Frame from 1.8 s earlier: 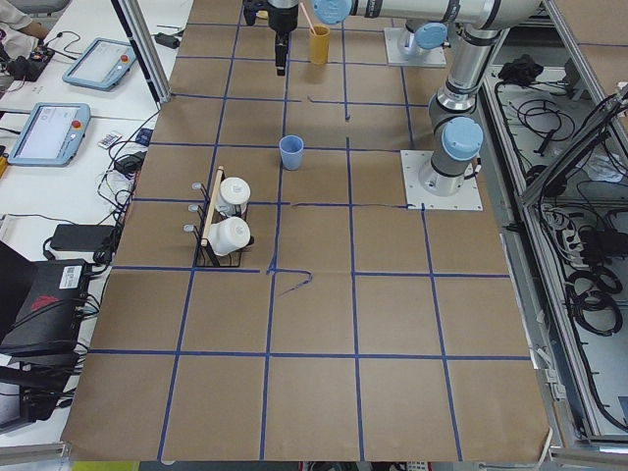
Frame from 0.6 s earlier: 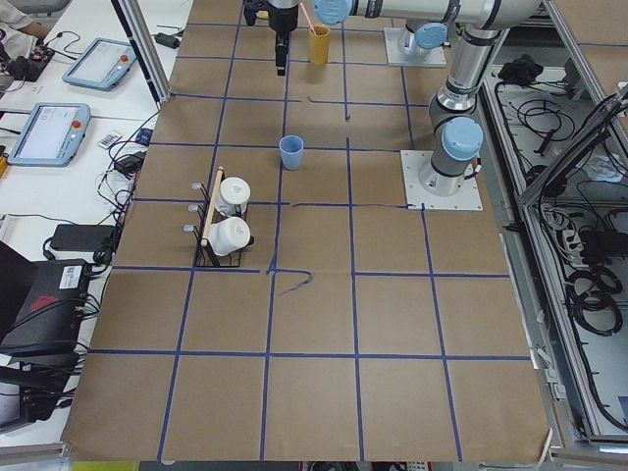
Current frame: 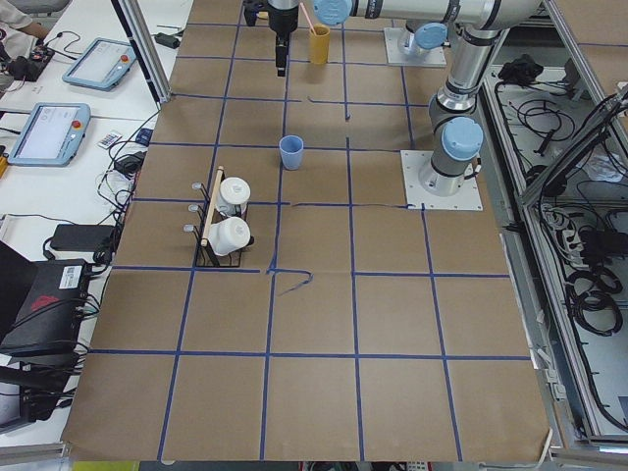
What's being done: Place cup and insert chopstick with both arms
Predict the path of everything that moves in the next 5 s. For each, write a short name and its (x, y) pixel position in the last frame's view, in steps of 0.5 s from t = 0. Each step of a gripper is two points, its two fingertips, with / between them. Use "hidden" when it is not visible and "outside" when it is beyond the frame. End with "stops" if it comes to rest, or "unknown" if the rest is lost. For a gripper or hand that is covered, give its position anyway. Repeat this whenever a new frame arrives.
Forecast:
robot's left gripper: (282, 77)/(283, 58) (283, 79)/(285, 60) (282, 80)/(284, 60) (282, 79)/(284, 60) (281, 79)/(283, 60) (283, 84)/(286, 65) (279, 127)/(283, 107) (280, 150)/(284, 131) (284, 160)/(288, 141) (286, 165)/(290, 147) (288, 164)/(289, 157)
robot's right gripper: outside outside outside outside outside outside (298, 8)/outside (301, 15)/(305, 2) (302, 15)/(307, 5) (303, 14)/(306, 9) (302, 15)/(305, 11)

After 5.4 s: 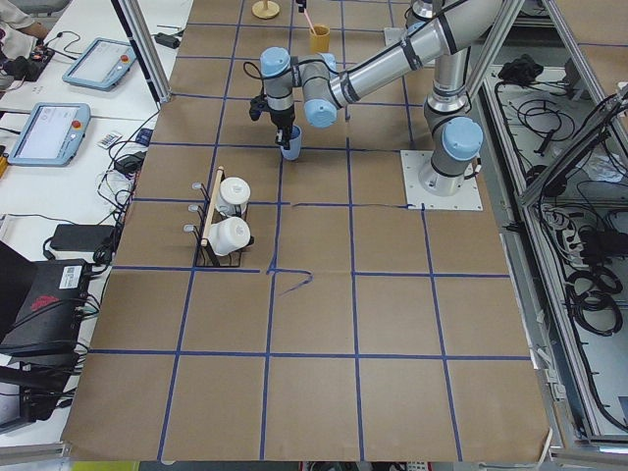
light blue cup: (290, 142) (293, 117) (296, 93) (293, 86) (289, 88) stops
robot's left gripper: (288, 150)/(288, 149) (296, 104)/(296, 103) (299, 90)/(299, 89) (290, 91)/(290, 90) (288, 94)/(288, 92) (285, 89)/(286, 80) (277, 88)/(279, 75) (281, 85)/(283, 70) (285, 81)/(288, 65) stops
robot's right gripper: (302, 14)/(304, 11) (302, 13)/(303, 12) (300, 9)/(301, 8) outside outside outside outside (278, 3)/(279, 2) (277, 20)/(277, 19) (277, 26)/(278, 25) (278, 28)/(279, 27)

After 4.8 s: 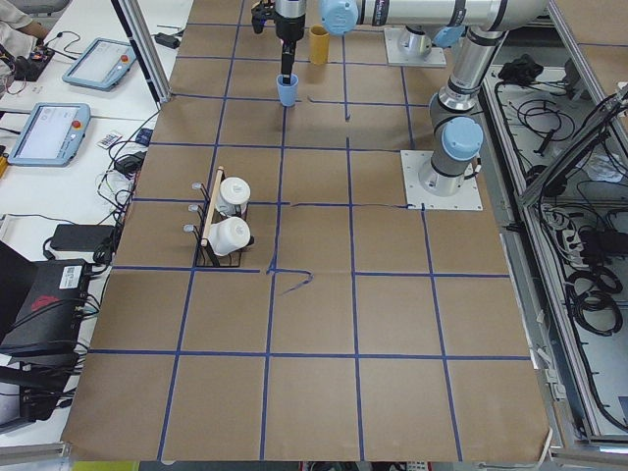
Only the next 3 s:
pink chopstick: hidden (283, 50) (282, 53) (282, 56) (282, 59) (283, 70) (285, 79)
robot's right gripper: (277, 27)/(278, 26) (279, 30)/(280, 28) (278, 34)/(283, 28) (275, 29)/(284, 18) (282, 15)/(288, 2) outside outside

